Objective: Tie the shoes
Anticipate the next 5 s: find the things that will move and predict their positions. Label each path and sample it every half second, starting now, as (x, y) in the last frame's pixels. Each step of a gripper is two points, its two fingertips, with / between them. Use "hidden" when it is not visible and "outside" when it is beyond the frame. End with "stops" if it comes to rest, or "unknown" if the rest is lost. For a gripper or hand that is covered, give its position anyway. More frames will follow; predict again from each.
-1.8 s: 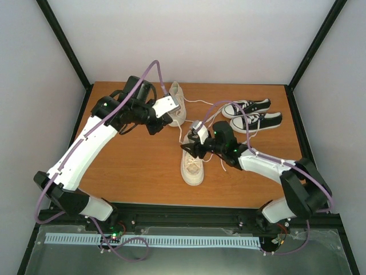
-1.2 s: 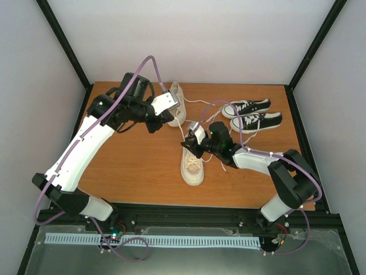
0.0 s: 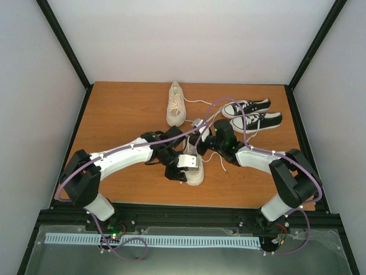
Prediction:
robot's left gripper: (187, 171)/(186, 181) (176, 136)/(177, 144) (189, 135)/(188, 145) (190, 139)/(189, 142) (188, 142)/(188, 142) (188, 138)/(188, 138) (188, 138)/(188, 138) (188, 137)/(188, 145) (191, 136)/(191, 140) (191, 141)/(191, 141) (190, 143)/(190, 143)
robot's right gripper: (186, 139)/(186, 139) (186, 140)/(186, 140) (186, 141)/(186, 141) (186, 141)/(186, 141) (187, 143)/(191, 139) (187, 148)/(194, 138) (186, 145)/(189, 141) (187, 144)/(188, 144) (188, 144)/(188, 143) (191, 144)/(195, 140) (216, 159)/(228, 157)

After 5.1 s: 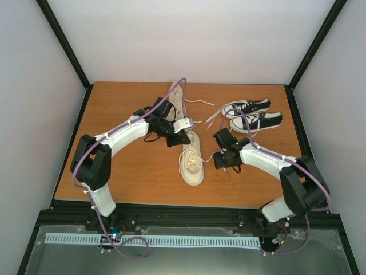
robot's left gripper: (190, 143)/(190, 143) (190, 142)/(190, 142) (188, 143)/(188, 143) (187, 144)/(187, 144) (187, 144)/(187, 144) (188, 143)/(188, 143) (186, 137)/(188, 145) (160, 135)/(163, 149) (159, 144)/(159, 144) (179, 158)/(179, 158) (195, 172)/(195, 172)
robot's right gripper: (217, 163)/(229, 161) (222, 167)/(223, 167) (188, 120)/(188, 120) (176, 128)/(183, 129) (190, 130)/(198, 127) (183, 149)/(188, 144) (185, 145)/(186, 144) stops

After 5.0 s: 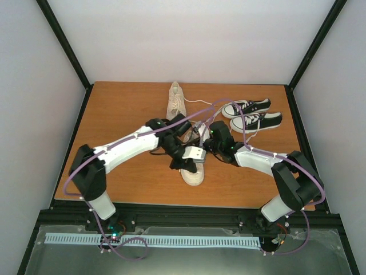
robot's left gripper: (196, 172)/(196, 172) (211, 175)/(211, 175) (208, 166)/(206, 176) (174, 129)/(175, 140) (180, 138)/(181, 145) (183, 143)/(183, 145) (183, 143)/(183, 144) (183, 144)/(183, 144) (181, 147)/(181, 147) (177, 153)/(177, 153) (174, 147)/(172, 160)
robot's right gripper: (187, 145)/(188, 144) (191, 143)/(191, 143) (190, 144)/(190, 144) (186, 145)/(186, 145) (180, 148)/(180, 147) (181, 149)/(181, 148) (186, 154)/(190, 150) (185, 159)/(188, 156) (193, 157)/(194, 157) (202, 160)/(203, 160) (200, 162)/(200, 162)

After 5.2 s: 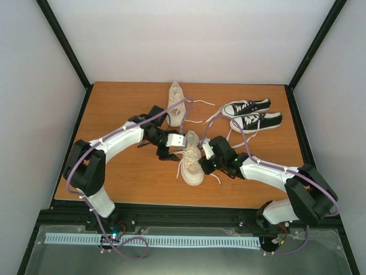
robot's left gripper: (182, 145)/(179, 161) (188, 149)/(187, 158) (188, 153)/(188, 154) (188, 152)/(188, 154) (188, 152)/(188, 155) (188, 151)/(188, 155) (189, 151)/(189, 155) (189, 152)/(189, 153) stops
robot's right gripper: (199, 162)/(200, 161) (199, 160)/(199, 160) (197, 161)/(200, 159) (195, 152)/(198, 150) (192, 152)/(195, 151) (192, 152)/(192, 151) (191, 151)/(191, 151) (190, 153)/(191, 153) (195, 141)/(196, 140) (190, 148)/(191, 148) (189, 149)/(191, 148)

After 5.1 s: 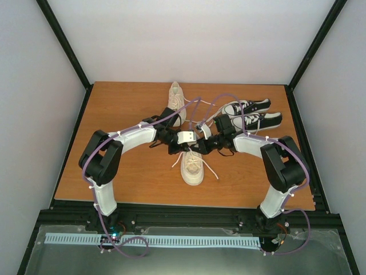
robot's left gripper: (189, 150)/(189, 151) (189, 148)/(189, 152) (185, 143)/(186, 151) (180, 147)/(180, 147) (176, 152)/(176, 152) (177, 153)/(177, 153) (178, 154)/(178, 154) stops
robot's right gripper: (189, 149)/(190, 148) (190, 147)/(191, 147) (194, 146)/(194, 146) (196, 146)/(196, 146) (205, 149)/(205, 149) (209, 151)/(209, 151) (203, 153)/(208, 152) (200, 150)/(204, 148) (201, 151)/(202, 151) (207, 151)/(208, 151) (210, 148)/(210, 148)

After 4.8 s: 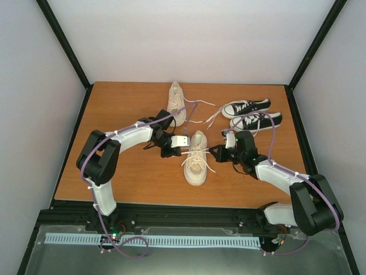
cream lace-up sneaker: (196, 158) (199, 157) (201, 155) (201, 155) (201, 155) (202, 154) stops
robot's left gripper: (179, 155)/(179, 155) (179, 154)/(179, 154) (180, 153)/(180, 153) (187, 136)/(187, 147) (202, 127)/(206, 139) (205, 130)/(206, 131) (201, 129)/(201, 130) (200, 129)/(201, 129) (199, 126)/(201, 131) (187, 133)/(190, 145) (190, 153)/(192, 162)
robot's right gripper: (210, 149)/(210, 149) (210, 142)/(210, 142) (212, 144)/(212, 144) (211, 146)/(212, 146) (211, 148)/(212, 148) (216, 147)/(216, 147) (221, 150)/(221, 150) (224, 152)/(224, 152) (218, 150)/(218, 150) stops

